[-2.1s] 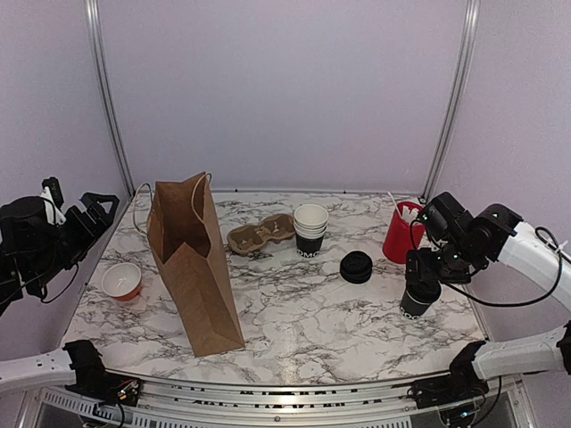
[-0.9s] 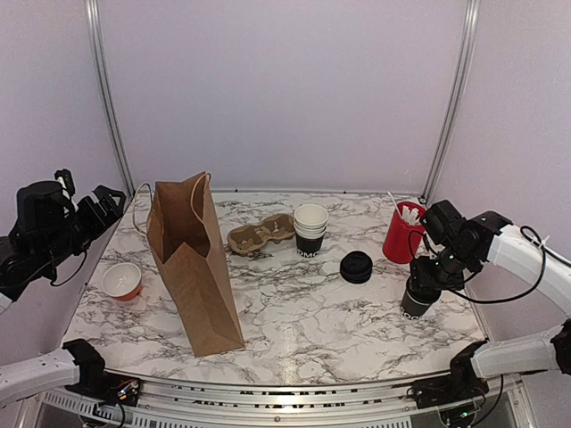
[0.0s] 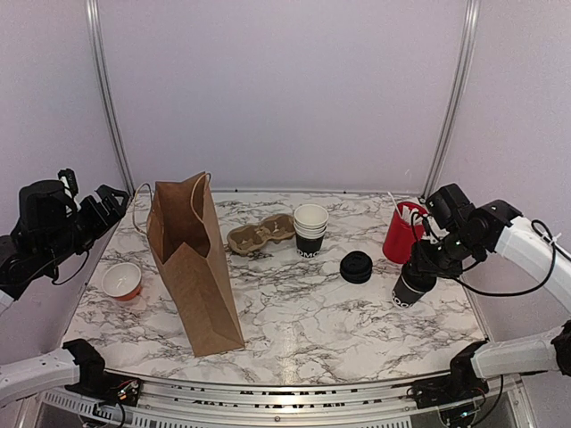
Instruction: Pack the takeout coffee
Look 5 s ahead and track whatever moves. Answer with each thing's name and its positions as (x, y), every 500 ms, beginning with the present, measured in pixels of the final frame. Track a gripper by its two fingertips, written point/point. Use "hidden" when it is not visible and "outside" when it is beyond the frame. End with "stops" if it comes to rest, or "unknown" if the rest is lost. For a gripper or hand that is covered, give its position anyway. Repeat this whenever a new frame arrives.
black lidded coffee cup: (413, 284) (355, 230) (297, 176) (262, 152) (223, 151) (220, 176) (241, 215) (261, 254) (262, 269) (253, 267) hidden
brown paper bag: (194, 266) (194, 266) (194, 266) (198, 265) (218, 264) (229, 265) (241, 269) (253, 274) (254, 278) (248, 284) (249, 292)
robot's left gripper: (102, 220)/(127, 196) (104, 220)/(130, 196) (109, 225)/(134, 200) (133, 248)/(154, 221) (172, 258)/(196, 235) (185, 249)/(211, 228) (184, 247)/(210, 225) (178, 279)/(206, 261) (186, 307)/(209, 291) (211, 305)/(231, 291) (209, 304)/(230, 290)
robot's right gripper: (408, 270)/(432, 272) (380, 217)/(403, 221) (309, 150)/(332, 152) (274, 135)/(296, 135) (237, 131)/(258, 130) (226, 160)/(250, 155) (259, 206)/(282, 198) (276, 243)/(298, 232) (248, 258)/(269, 249) (244, 266)/(262, 255) (240, 289)/(257, 276)

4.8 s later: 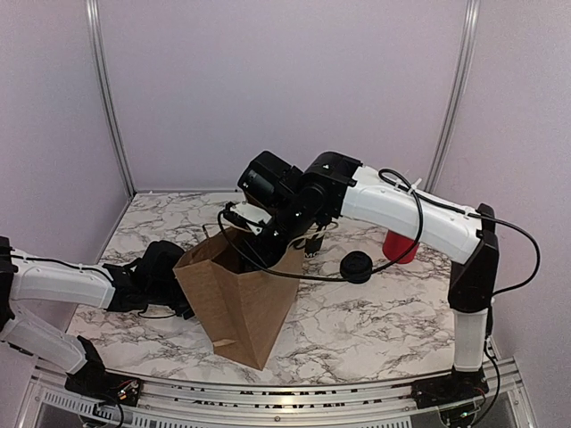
brown paper bag: (246, 289) (251, 294) (249, 292) (252, 289) (259, 280) (257, 276) (250, 278) (251, 277) (258, 271) (267, 265) (273, 261)
robot's left gripper: (210, 305)/(230, 290) (206, 303)/(227, 289) (202, 300)/(224, 287) (205, 293)/(227, 280) (206, 290)/(228, 277) (202, 271)/(225, 258) (179, 200)/(197, 195) (193, 218)/(206, 223) (207, 224)/(215, 228) (210, 223)/(210, 223) (212, 216)/(212, 216)
robot's right gripper: (243, 277)/(260, 265) (245, 312)/(262, 297) (233, 312)/(259, 288) (229, 280)/(262, 252) (236, 260)/(271, 232) (238, 258)/(273, 231) (240, 268)/(271, 240) (236, 260)/(268, 234) (234, 259)/(267, 233) (234, 252)/(267, 226) (234, 246)/(267, 219)

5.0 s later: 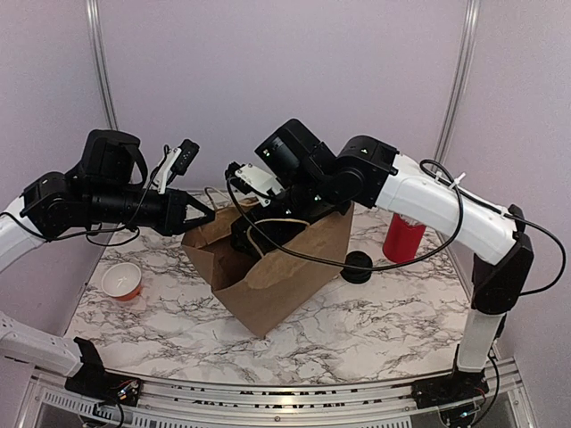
brown paper bag: (273, 261) (261, 267) (249, 270) (235, 259) (217, 258) stops
robot's left gripper: (212, 216)/(212, 216) (209, 222)/(209, 222) (203, 223)/(203, 223) (188, 221)/(188, 221) (171, 217)/(181, 207) (140, 201)/(159, 185) (118, 198)/(137, 180) (121, 205)/(143, 186) (115, 202)/(137, 182) stops
robot's right gripper: (234, 246)/(267, 219) (248, 227)/(281, 206) (250, 198)/(282, 181) (287, 142)/(325, 135) (322, 200)/(362, 193) (351, 200)/(390, 195) (365, 199)/(396, 195) (376, 192)/(396, 189) (378, 200)/(395, 195) (387, 200)/(395, 197) (395, 194)/(395, 194)

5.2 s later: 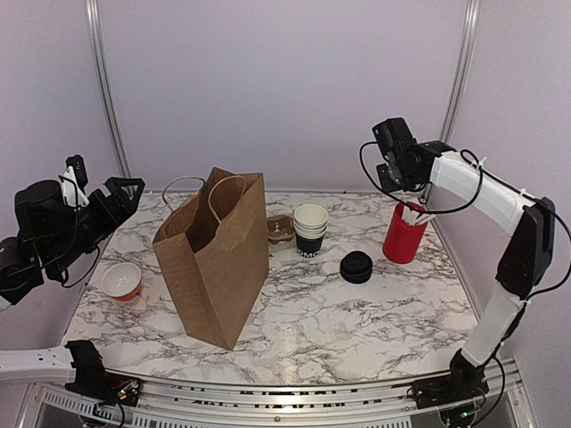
white wrapped straw: (404, 198) (393, 164) (373, 103) (284, 135) (246, 149) (251, 164) (237, 202) hidden hidden hidden hidden
robot's left gripper: (121, 204)/(143, 183) (123, 204)/(145, 184) (129, 207)/(152, 186) (129, 207)/(151, 186) (126, 206)/(148, 185) (126, 206)/(148, 185) (127, 206)/(149, 185) (127, 206)/(149, 185) (121, 207)/(146, 184) (91, 209)/(118, 184) (96, 248)/(120, 228)
robot's right gripper: (399, 179)/(399, 179) (395, 138)/(395, 138) (408, 83)/(408, 83) (324, 98)/(324, 98) (280, 108)/(281, 108) (279, 130)/(280, 130) (270, 132)/(279, 131) (266, 134)/(292, 129) (311, 138)/(346, 133) (400, 186)/(434, 190) (425, 253)/(456, 259)

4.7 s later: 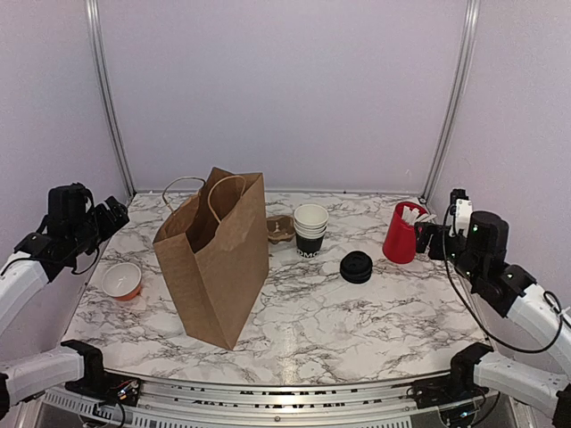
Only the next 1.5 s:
robot's left gripper: (99, 230)/(125, 208) (96, 243)/(121, 226) (86, 248)/(114, 235) (93, 256)/(121, 246)
robot's right gripper: (416, 224)/(449, 228) (434, 251)/(465, 260) (424, 244)/(453, 246) (413, 237)/(443, 234)

